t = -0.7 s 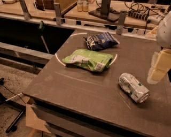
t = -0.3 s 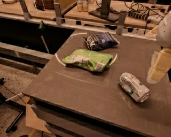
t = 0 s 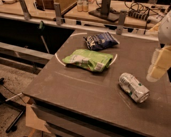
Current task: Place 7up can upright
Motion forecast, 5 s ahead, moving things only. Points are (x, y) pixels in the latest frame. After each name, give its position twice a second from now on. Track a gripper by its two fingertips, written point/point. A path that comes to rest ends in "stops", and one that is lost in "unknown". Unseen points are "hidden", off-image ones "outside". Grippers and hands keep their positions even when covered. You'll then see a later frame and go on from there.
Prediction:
silver 7up can: (134, 88) (134, 88) (134, 88) (134, 88) (134, 88) (134, 88) (133, 89) (132, 85) (132, 74) (135, 61) (135, 58)
robot gripper with yellow fingers: (151, 79)/(147, 34) (141, 74)/(143, 33) (134, 74)/(147, 40) (129, 77)/(154, 50) (124, 79)/(162, 60) (118, 85)/(155, 71) (115, 86)/(139, 76) (115, 82)/(127, 74) (116, 70)/(128, 63) (120, 57)/(130, 50) (123, 53)/(132, 45)

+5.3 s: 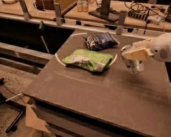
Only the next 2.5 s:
silver 7up can: (132, 59) (132, 62) (132, 65) (132, 69) (133, 74) (133, 76)
robot gripper with yellow fingers: (123, 55)/(132, 46) (127, 58)/(135, 49) (130, 61)/(138, 53) (133, 65)/(140, 57) (134, 75)/(143, 60) (135, 82)/(146, 61)

